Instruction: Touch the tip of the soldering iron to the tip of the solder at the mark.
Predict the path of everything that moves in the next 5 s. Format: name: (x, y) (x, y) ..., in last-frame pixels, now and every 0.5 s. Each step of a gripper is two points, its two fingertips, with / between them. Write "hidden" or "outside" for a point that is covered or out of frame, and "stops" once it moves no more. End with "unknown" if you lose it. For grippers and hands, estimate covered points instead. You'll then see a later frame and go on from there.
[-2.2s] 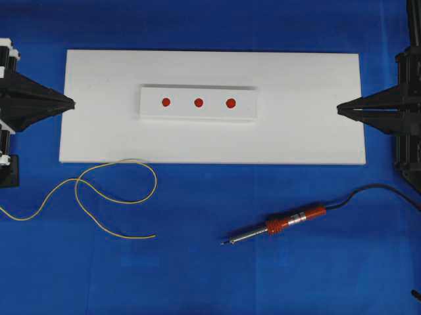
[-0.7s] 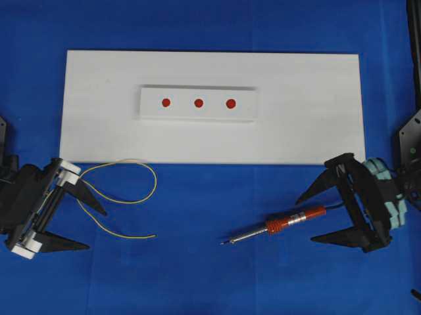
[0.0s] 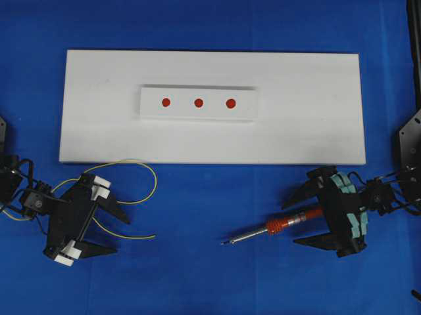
red-handled soldering iron: (278, 225) (278, 224) (280, 218) (285, 179) (279, 114) (265, 102) (256, 101) (247, 100) (238, 100) (232, 101) (226, 103)
yellow solder wire: (91, 197) (91, 196) (90, 197) (90, 185) (89, 161) (89, 153) stops
robot's left gripper: (125, 222)/(110, 254) (116, 233)/(115, 236) (121, 239)/(119, 243) (125, 194)/(124, 198) (139, 119)/(139, 122) (143, 110)/(144, 114) (142, 111)/(142, 114) stops
robot's right gripper: (297, 242)/(287, 207) (288, 223)/(287, 218) (288, 223)/(286, 218) (298, 182)/(297, 176) (285, 116)/(286, 111) (273, 108)/(274, 103) (261, 106)/(262, 100) (257, 106)/(258, 100) (241, 104)/(242, 99) (230, 108)/(230, 103) (230, 108)/(231, 102)

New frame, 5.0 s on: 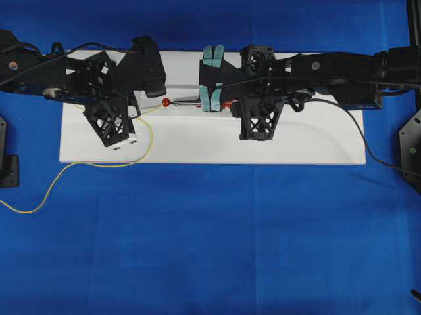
red-handled soldering iron: (226, 103) (226, 103) (226, 103) (226, 103) (226, 103) (226, 103) (226, 102) (229, 100) (258, 87) (261, 89) (263, 90)
robot's left gripper: (140, 112)/(141, 116) (141, 112)/(142, 115) (141, 112)/(142, 115) (142, 112)/(143, 115) (142, 112)/(143, 116) (144, 111)/(145, 114) (118, 109)/(119, 112) (116, 108)/(117, 111) (115, 108)/(116, 112) (154, 110)/(154, 113) (177, 113)/(178, 116)
robot's right gripper: (230, 107)/(231, 102) (230, 107)/(231, 102) (230, 107)/(231, 102) (230, 107)/(231, 102) (230, 107)/(230, 102) (230, 107)/(231, 102) (230, 107)/(230, 102) (231, 103)/(232, 98) (266, 95)/(267, 89) (270, 96)/(271, 90) (274, 96)/(275, 91)

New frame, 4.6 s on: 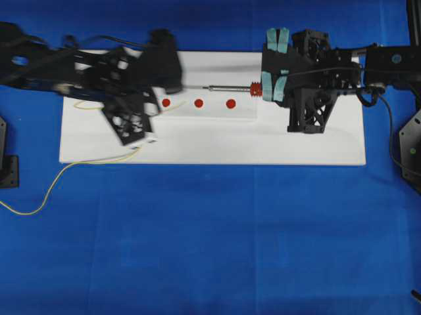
red-handled soldering iron: (262, 89) (264, 90) (264, 91) (260, 97) (255, 102) (254, 103) stops
robot's left gripper: (162, 110)/(163, 113) (177, 112)/(178, 115) stops
robot's right gripper: (271, 96)/(272, 90) (275, 96)/(276, 91) (276, 97)/(277, 92) (271, 102)/(272, 97) (265, 108)/(266, 103) stops

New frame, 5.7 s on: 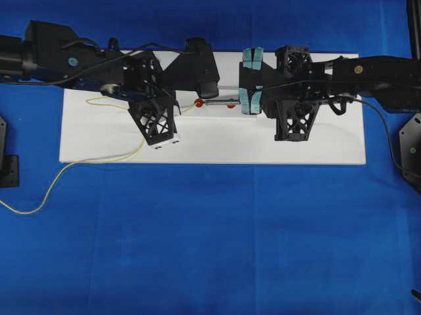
red-handled soldering iron: (252, 102) (252, 102) (258, 97) (277, 88) (291, 85) (293, 85) (295, 84) (297, 85) (297, 88) (290, 100) (287, 104)
yellow solder wire: (95, 145) (90, 147) (87, 149) (87, 149) (91, 148) (100, 146) (110, 144) (115, 143) stops
robot's left gripper: (178, 113)/(178, 116) (151, 100)/(152, 103) (143, 100)/(144, 104) (141, 101)/(142, 104) (150, 102)/(151, 105) (200, 110)/(201, 113) (210, 114)/(211, 118) stops
robot's right gripper: (263, 108)/(264, 102) (263, 108)/(264, 102) (262, 105)/(263, 100) (294, 93)/(295, 87) (300, 92)/(301, 86) (304, 89)/(305, 84) (306, 92)/(307, 86) (307, 93)/(309, 87) (308, 95)/(309, 89) (298, 109)/(299, 104) (298, 111)/(299, 106)

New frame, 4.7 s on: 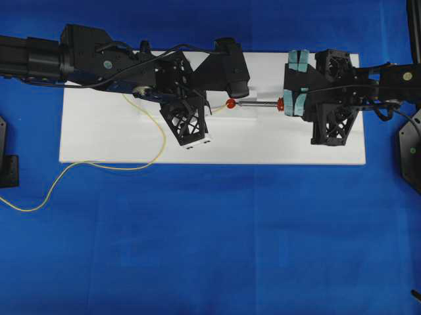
red-handled soldering iron: (287, 104) (287, 104) (286, 104) (285, 104) (285, 104) (285, 104) (285, 103) (290, 100) (302, 91) (320, 110) (317, 165)
yellow solder wire: (115, 143) (115, 143) (115, 143) (115, 143) (115, 143) (115, 143) (112, 143) (103, 145) (93, 148) (90, 155) (87, 169)
robot's left gripper: (209, 113)/(210, 116) (209, 114)/(210, 117) (209, 114)/(210, 117) (210, 114)/(210, 117) (209, 114)/(210, 117) (210, 114)/(210, 117) (209, 108)/(210, 112) (166, 96)/(167, 100) (148, 99)/(149, 103) (138, 109)/(139, 112) (131, 180)/(131, 184)
robot's right gripper: (298, 111)/(299, 106) (298, 111)/(299, 106) (296, 110)/(297, 105) (296, 110)/(297, 105) (296, 110)/(297, 105) (296, 111)/(297, 105) (296, 110)/(297, 105) (296, 109)/(297, 104) (311, 99)/(312, 93) (328, 100)/(329, 95) (325, 172)/(324, 166)

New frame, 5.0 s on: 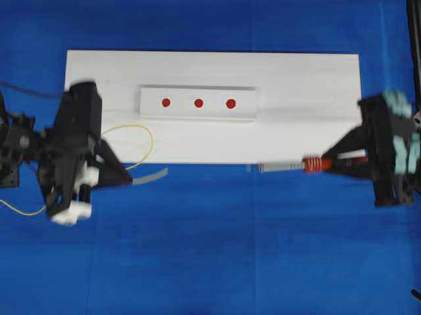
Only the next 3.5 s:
red-handled soldering iron: (317, 165) (300, 190) (283, 216) (270, 237) stops
yellow solder wire: (87, 169) (89, 180) (91, 191) (92, 200) stops
robot's left gripper: (131, 179)/(131, 183) (138, 244)/(138, 248) (145, 250)/(144, 254) (150, 241)/(146, 270) (148, 221)/(139, 263) (131, 155)/(120, 200) (68, 116)/(58, 163) (44, 117)/(34, 162)
robot's right gripper: (325, 171)/(324, 165) (303, 225)/(301, 220) (286, 240)/(285, 235) (285, 246)/(283, 229) (295, 241)/(288, 197) (331, 168)/(330, 118) (369, 153)/(369, 105) (360, 156)/(360, 112)

